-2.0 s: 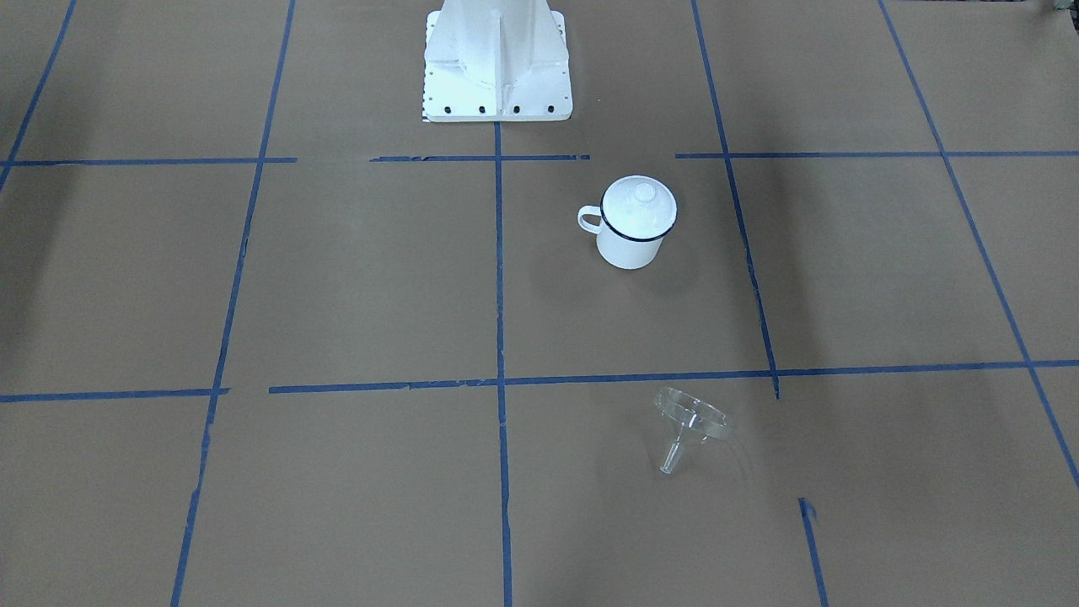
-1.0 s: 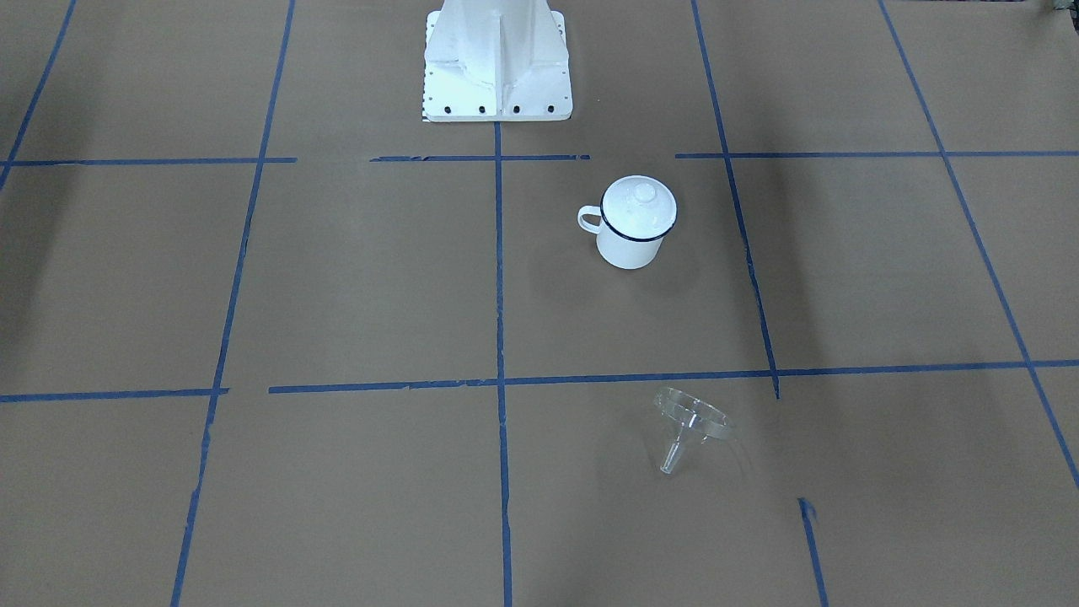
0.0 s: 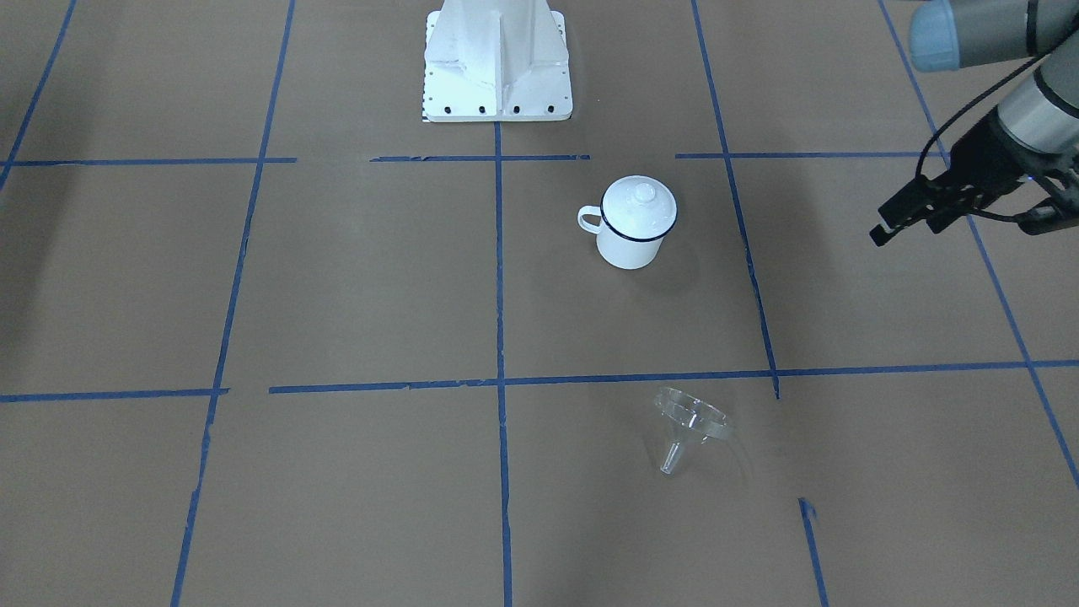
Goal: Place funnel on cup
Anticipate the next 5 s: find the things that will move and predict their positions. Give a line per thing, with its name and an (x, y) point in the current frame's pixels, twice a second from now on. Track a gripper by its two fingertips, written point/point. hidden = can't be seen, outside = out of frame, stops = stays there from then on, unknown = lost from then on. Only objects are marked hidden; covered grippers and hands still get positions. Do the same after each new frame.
white round lid: (639, 206) (639, 206) (639, 206) (639, 206) (639, 206) (641, 205) (645, 203) (650, 200) (677, 184) (702, 174) (703, 182)
robot's left gripper: (934, 231)/(881, 242) (759, 205)/(702, 222) (688, 186)/(637, 202) (673, 193)/(626, 207) (669, 197)/(630, 209) (667, 196)/(629, 207) (664, 194)/(628, 204) (656, 195)/(635, 201) (697, 167)/(675, 174) (732, 145)/(711, 152) (717, 168)/(698, 174)

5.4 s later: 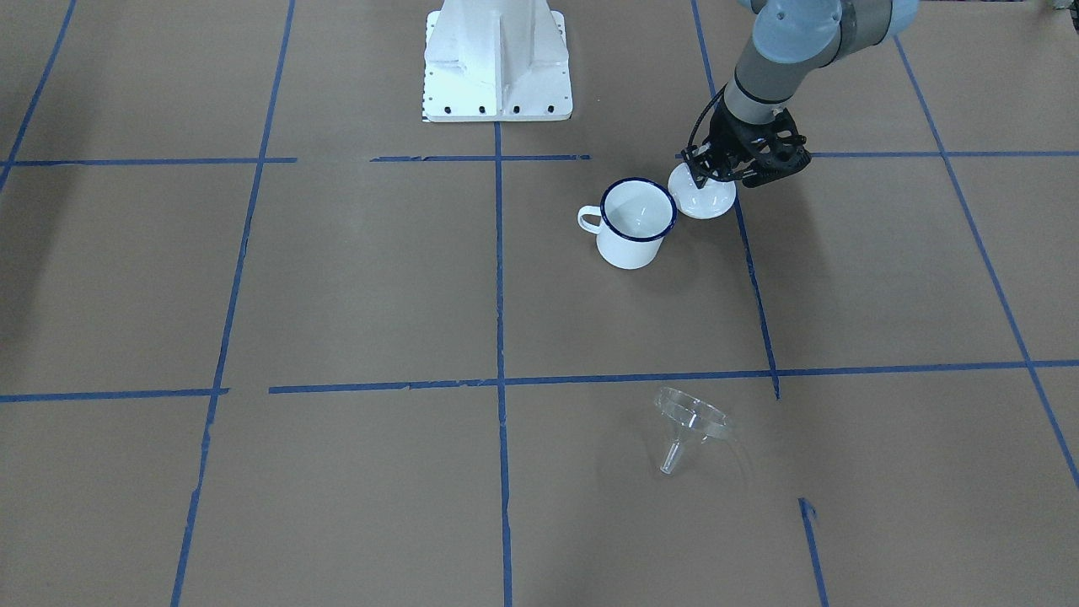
robot's left gripper: (717, 180)/(699, 186) (722, 188)/(704, 193) (720, 194)/(699, 200) (768, 172)/(720, 188) (830, 196)/(784, 217) (778, 289)/(752, 323) (761, 357)/(755, 391) (726, 375)/(718, 403) (710, 392)/(703, 413) (709, 403)/(702, 422) (701, 412)/(695, 428)

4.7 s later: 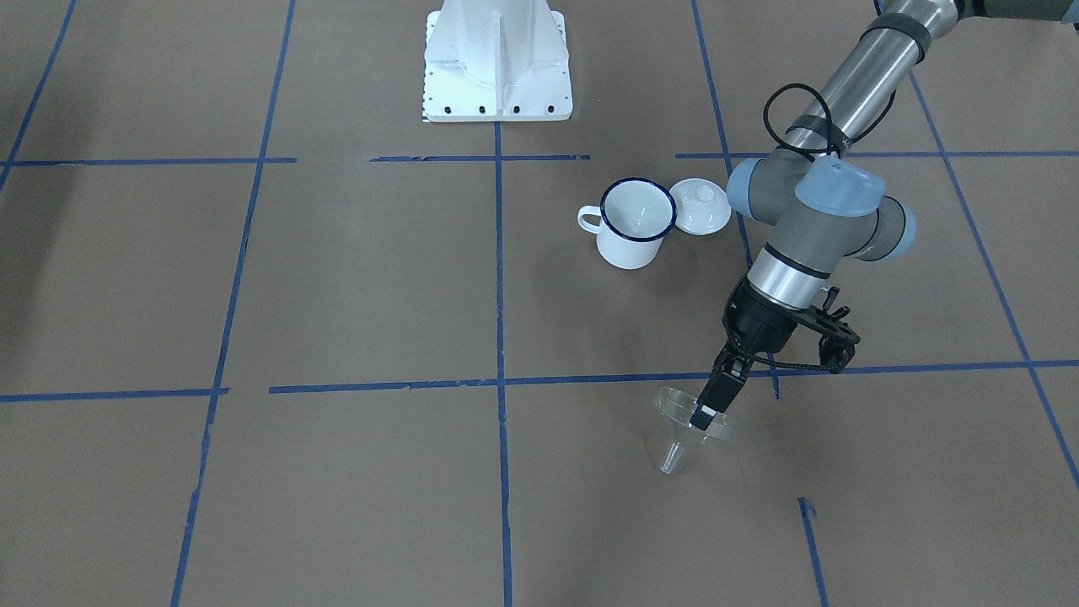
clear funnel: (690, 423) (690, 423) (690, 418) (691, 410) (683, 341) (672, 257) (661, 208) (650, 200) (641, 193) stops
robot's left gripper: (705, 406)/(699, 425) (700, 413)/(694, 427) (695, 418)/(692, 425) (691, 418)/(690, 420) (682, 381)/(681, 382) (667, 275)/(666, 277) (646, 215)/(645, 217) (631, 203)/(629, 205) (627, 204)/(625, 206) (629, 213)/(627, 215) (621, 219)/(619, 221)

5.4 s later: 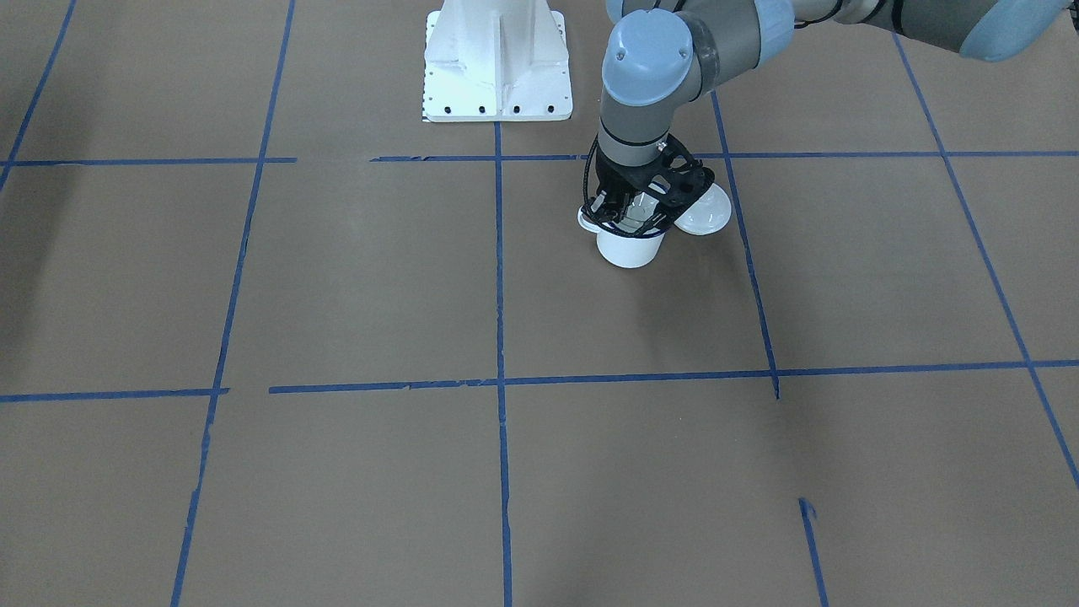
robot's left gripper: (619, 218)/(617, 220) (616, 218)/(614, 219) (618, 219)/(616, 221) (619, 221)/(617, 223) (637, 216)/(611, 236) (711, 225)/(655, 254) (930, 255)/(857, 272) outside outside outside outside

